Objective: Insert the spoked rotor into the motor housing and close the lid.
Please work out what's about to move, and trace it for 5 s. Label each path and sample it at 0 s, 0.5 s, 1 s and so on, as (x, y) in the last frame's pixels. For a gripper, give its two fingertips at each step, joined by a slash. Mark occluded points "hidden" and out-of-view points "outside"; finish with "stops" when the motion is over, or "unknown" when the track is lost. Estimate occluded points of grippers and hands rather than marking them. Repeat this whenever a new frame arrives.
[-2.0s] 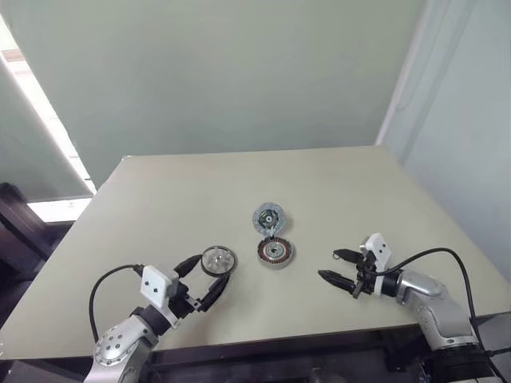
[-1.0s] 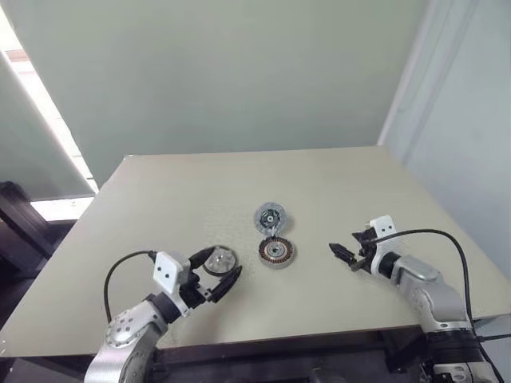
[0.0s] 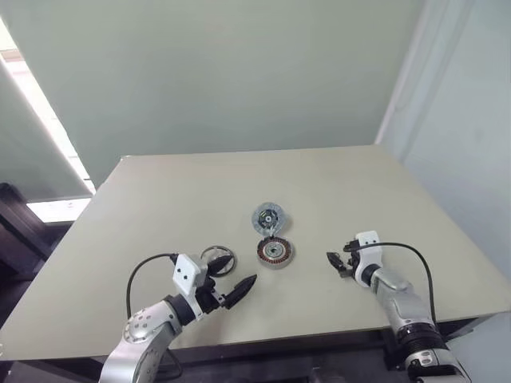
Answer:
small metal ring: hidden (336, 255) (336, 255) (332, 252) (312, 248) (270, 248) stops
left gripper: (232, 256)/(257, 274) (232, 261)/(256, 280) (233, 267)/(256, 286) (235, 269)/(257, 289) (232, 267)/(255, 287) (226, 262)/(250, 281) (221, 261)/(245, 279) stops
right gripper: (327, 253)/(345, 247) (326, 256)/(341, 250) (328, 257)/(338, 252) (330, 254)/(334, 250) (310, 250)/(314, 247) (268, 250)/(272, 247) stops

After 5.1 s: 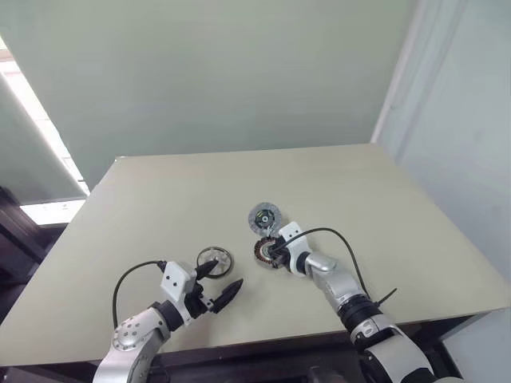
right gripper: (268, 253)/(271, 249) (259, 256)/(273, 243) (256, 250)/(270, 239) (266, 252)/(271, 247) stops

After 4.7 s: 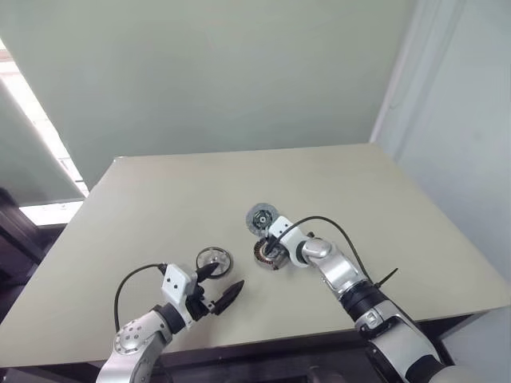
right gripper: (268, 252)/(271, 249) (268, 254)/(270, 250) (267, 254)/(270, 250) (267, 254)/(272, 248) (266, 253)/(273, 247) (263, 253)/(275, 244) (262, 252)/(276, 242) (267, 250)/(281, 241) (267, 252)/(281, 243) (261, 252)/(275, 244) (262, 254)/(273, 247)

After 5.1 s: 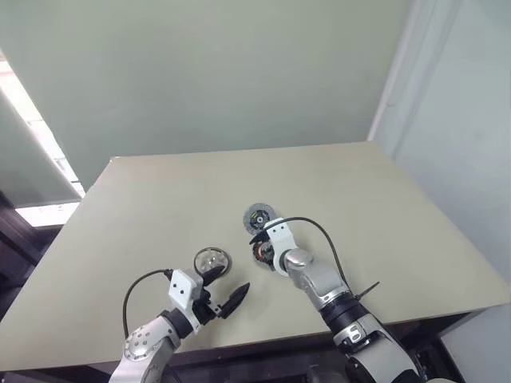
small metal ring: hidden hidden hidden hidden (270, 251) (270, 251) (270, 250) (272, 248) (270, 251) (262, 270) hidden
motor housing with copper coils: (270, 254) (269, 254) (270, 254) (270, 254) (270, 254) (270, 254) (270, 253) (273, 250) (271, 252) (263, 271) (257, 291)
round grey motor lid: (260, 219) (254, 222) (255, 222) (255, 222) (255, 222) (255, 222) (256, 221) (262, 216) (258, 220) (249, 235) (243, 252)
left gripper: (225, 266)/(250, 282) (225, 266)/(249, 283) (225, 266)/(250, 283) (224, 266)/(250, 283) (224, 264)/(249, 281) (221, 264)/(246, 281) (219, 265)/(243, 282) (218, 264)/(243, 281) (217, 264)/(242, 281) (221, 288)/(243, 310) (221, 293)/(241, 316)
right gripper: (263, 254)/(272, 248) (264, 255)/(270, 250) (264, 255)/(269, 250) (261, 249)/(266, 245) (263, 244)/(268, 240) (274, 251)/(278, 244) (270, 260)/(277, 245) (273, 265)/(280, 240) (271, 269)/(279, 242) (267, 290)/(273, 258) (262, 310)/(268, 275)

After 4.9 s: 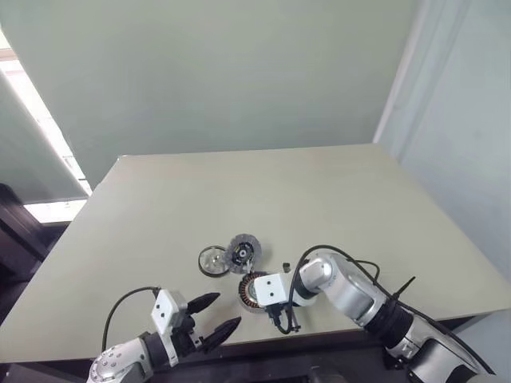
spoked rotor: (215, 262) (215, 262) (215, 262) (215, 262) (215, 262) (216, 261) (218, 259) (216, 260) (206, 268) (229, 270) (248, 271)
left gripper: (220, 294)/(241, 317) (221, 290)/(242, 314) (220, 289)/(241, 313) (200, 292)/(221, 295) (192, 281)/(208, 274) (202, 256)/(209, 254) (208, 251)/(213, 250) (207, 258)/(211, 256) (192, 268)/(196, 266) (214, 270)/(219, 268) (235, 270)/(240, 268)
right gripper: (263, 310)/(268, 276) (260, 306)/(266, 272) (259, 302)/(265, 277) (258, 295)/(264, 262) (261, 292)/(266, 255) (269, 288)/(272, 262) (274, 275)/(275, 268) (275, 269)/(277, 264) (281, 266)/(283, 262) (289, 267)/(291, 263) (295, 269)/(298, 265)

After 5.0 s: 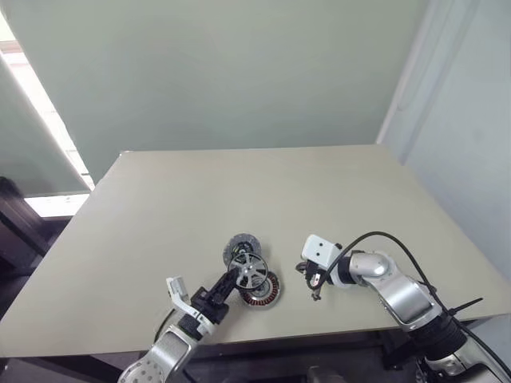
spoked rotor: (248, 271) (257, 282) (260, 281) (261, 281) (258, 283) (256, 285) stops
left gripper: (235, 270)/(240, 268) (244, 278)/(249, 277) (247, 276)/(252, 276) (248, 274)/(253, 275) (248, 269)/(255, 271) (248, 264)/(256, 267) (246, 251)/(252, 252) (206, 259)/(227, 260) (189, 267)/(217, 273) (186, 272)/(214, 283) (192, 279)/(219, 291)
right gripper: (295, 269)/(298, 265) (295, 268)/(298, 265) (296, 269)/(298, 265) (296, 269)/(298, 265) (296, 268)/(298, 264) (295, 267)/(297, 264) (293, 268)/(296, 265) (279, 267)/(281, 264) (264, 276)/(266, 273) (257, 287)/(260, 280) (265, 292)/(269, 271)

